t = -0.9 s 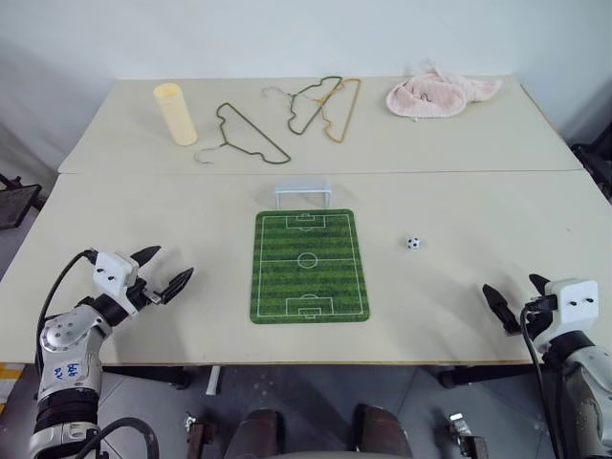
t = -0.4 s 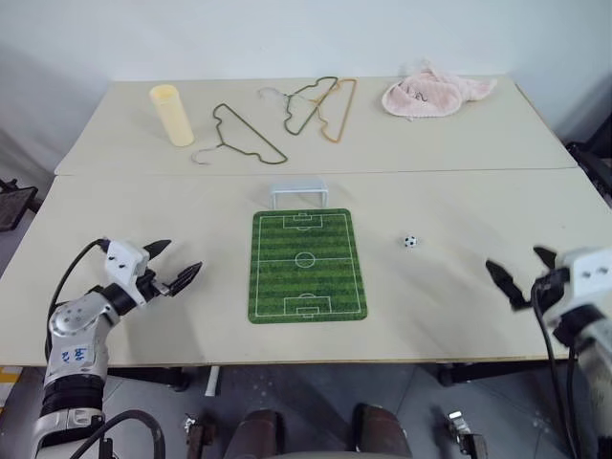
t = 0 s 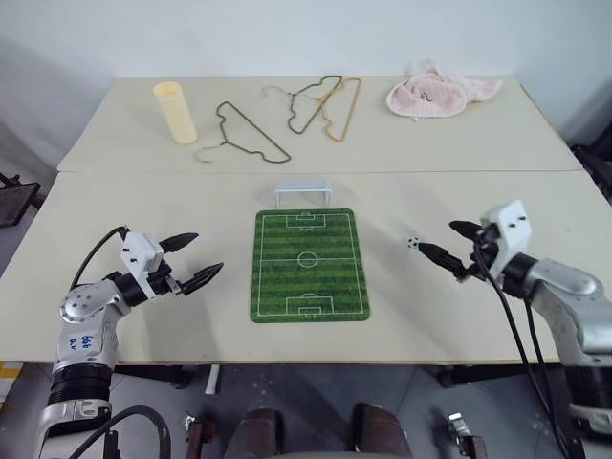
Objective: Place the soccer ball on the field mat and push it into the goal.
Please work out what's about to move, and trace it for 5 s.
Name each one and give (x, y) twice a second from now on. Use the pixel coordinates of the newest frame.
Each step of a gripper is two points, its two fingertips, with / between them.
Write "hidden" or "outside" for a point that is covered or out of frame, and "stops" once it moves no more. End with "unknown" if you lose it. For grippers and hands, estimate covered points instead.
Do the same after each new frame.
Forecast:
small black and white soccer ball: (413, 243) (413, 243) (411, 245) (346, 277) (302, 299) (297, 304) (296, 297) (296, 297) (296, 296) (282, 227) (283, 187)
left gripper: (199, 234)/(224, 263) (196, 241)/(220, 273) (197, 235)/(222, 267) (206, 254)/(223, 292) (201, 272)/(213, 313) (200, 268)/(214, 308) (202, 259)/(219, 298) (207, 255)/(224, 295) (209, 252)/(225, 292) (210, 245)/(226, 284) (204, 236)/(224, 270)
right gripper: (418, 245)/(449, 224) (390, 248)/(415, 225) (395, 249)/(403, 239) (334, 285)/(336, 271) (293, 310)/(292, 294) (288, 314)/(286, 299) (286, 318)/(284, 291) (280, 301)/(277, 280) (288, 305)/(288, 298) (311, 220)/(313, 215) (358, 232)/(362, 219)

